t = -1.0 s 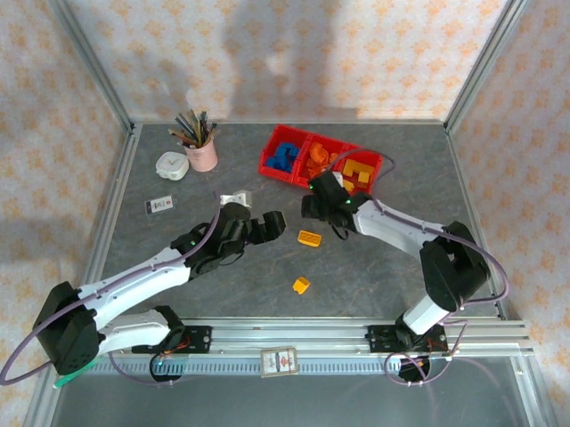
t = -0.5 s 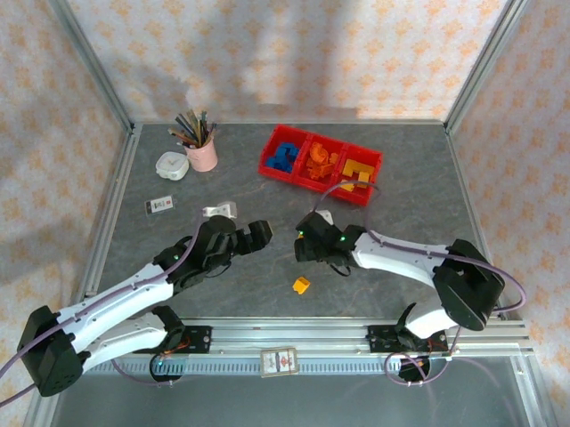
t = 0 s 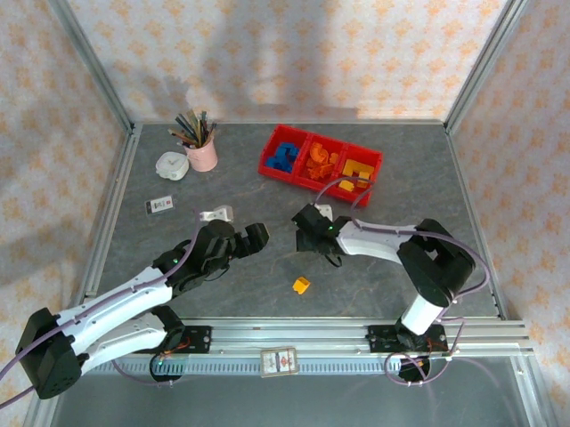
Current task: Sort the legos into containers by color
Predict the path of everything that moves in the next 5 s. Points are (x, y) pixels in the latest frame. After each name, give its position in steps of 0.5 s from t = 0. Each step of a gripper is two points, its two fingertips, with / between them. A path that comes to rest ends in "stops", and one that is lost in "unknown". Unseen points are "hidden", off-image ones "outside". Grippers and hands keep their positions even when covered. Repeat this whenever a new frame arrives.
long yellow lego brick: hidden (309, 238) (309, 238) hidden hidden hidden hidden (354, 173) stops
robot's left gripper: (237, 239)/(263, 230) (237, 240)/(264, 231) (241, 239)/(267, 230) (256, 228)/(283, 222) (264, 218)/(292, 212) (260, 214)/(288, 208) (240, 228)/(266, 222) (226, 244)/(252, 236) (221, 251)/(247, 242) stops
robot's right gripper: (305, 241)/(330, 240) (308, 231)/(322, 231) (308, 229)/(316, 229) (338, 178)/(346, 180) (351, 156)/(363, 160) (342, 163)/(359, 168) (317, 214)/(338, 214) (295, 263)/(318, 257) (290, 283)/(317, 280) (294, 280)/(316, 281) (307, 285)/(324, 286)

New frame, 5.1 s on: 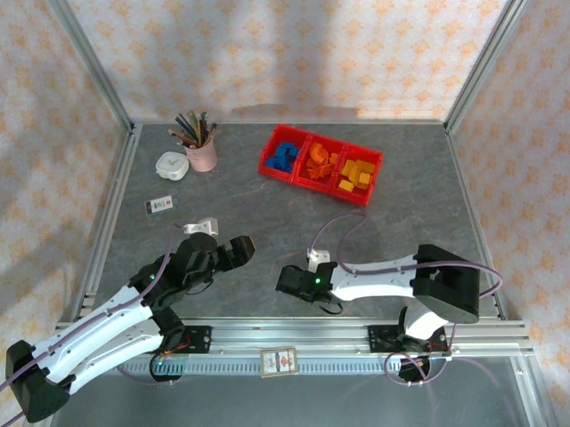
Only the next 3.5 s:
robot's left gripper: (224, 252)/(250, 243) (225, 252)/(251, 243) (240, 232)/(268, 225) (245, 220)/(272, 211) (189, 195)/(218, 181) (148, 217)/(178, 203) (156, 204)/(187, 195) (155, 203)/(187, 194)
robot's right gripper: (307, 285)/(323, 285) (312, 272)/(322, 272) (345, 184)/(354, 188) (347, 167)/(366, 173) (386, 174)/(415, 190) (397, 194)/(426, 208) (390, 194)/(419, 203) (389, 192)/(419, 201)

